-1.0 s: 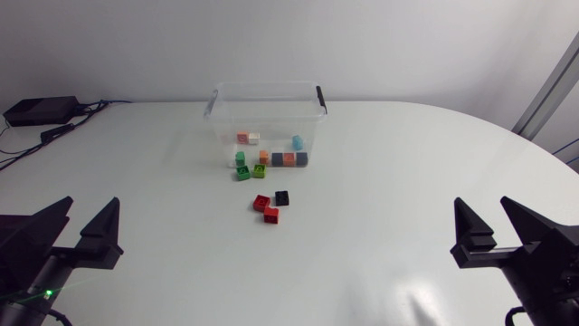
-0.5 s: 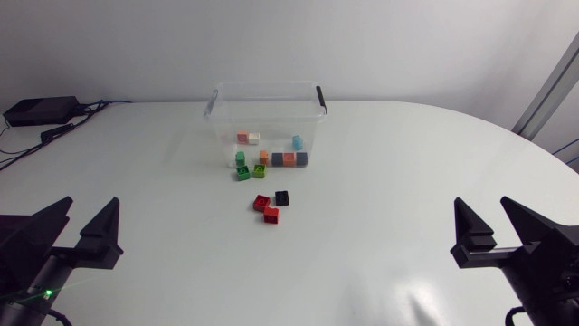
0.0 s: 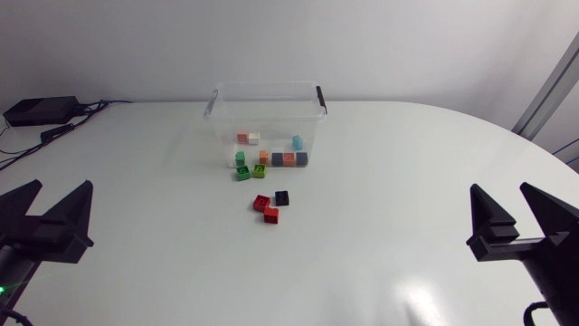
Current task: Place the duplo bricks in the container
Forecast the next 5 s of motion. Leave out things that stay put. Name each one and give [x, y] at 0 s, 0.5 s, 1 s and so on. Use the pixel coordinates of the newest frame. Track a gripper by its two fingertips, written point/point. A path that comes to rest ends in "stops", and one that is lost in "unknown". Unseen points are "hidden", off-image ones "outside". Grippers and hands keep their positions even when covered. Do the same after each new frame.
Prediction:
robot's left gripper: [46, 186]/[100, 189] [51, 165]/[105, 168] [131, 175]/[173, 182] [189, 188]/[223, 198] [230, 196]/[248, 223] [247, 200]/[254, 231] [259, 191]/[260, 222] [263, 202]/[261, 224] [261, 212]/[259, 226] [256, 205]/[254, 219] [263, 199]/[261, 222]
robot's right gripper: [461, 192]/[514, 191] [461, 174]/[513, 173] [432, 178]/[478, 177] [401, 198]/[440, 196] [371, 226]/[404, 211] [354, 255]/[373, 222] [339, 278]/[351, 240] [330, 278]/[340, 240] [317, 265]/[326, 231] [297, 267]/[305, 233] [299, 265]/[306, 231]

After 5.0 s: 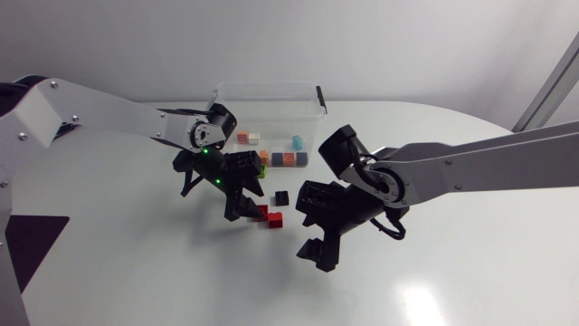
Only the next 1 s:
robot's left gripper: [263, 199]/[261, 222] [263, 211]/[262, 227] [258, 215]/[258, 226]

